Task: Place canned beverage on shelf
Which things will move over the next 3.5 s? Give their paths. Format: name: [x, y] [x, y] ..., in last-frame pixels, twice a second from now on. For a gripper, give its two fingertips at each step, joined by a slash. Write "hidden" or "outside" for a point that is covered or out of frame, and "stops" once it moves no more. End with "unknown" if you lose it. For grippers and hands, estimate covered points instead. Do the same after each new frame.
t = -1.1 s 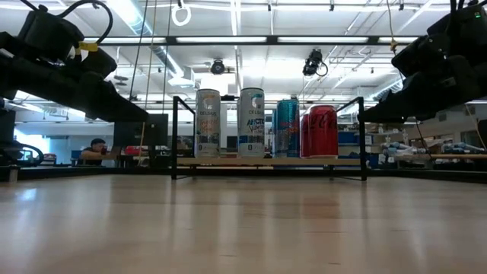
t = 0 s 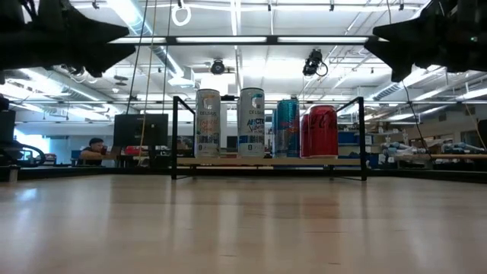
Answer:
robot's left gripper: [136, 51]/[130, 34] [132, 40]/[117, 18] [132, 40]/[117, 18] [132, 40]/[117, 18] [134, 43]/[122, 23] stops
robot's right gripper: [370, 28]/[362, 42] [374, 17]/[368, 32] outside/[382, 12] stops

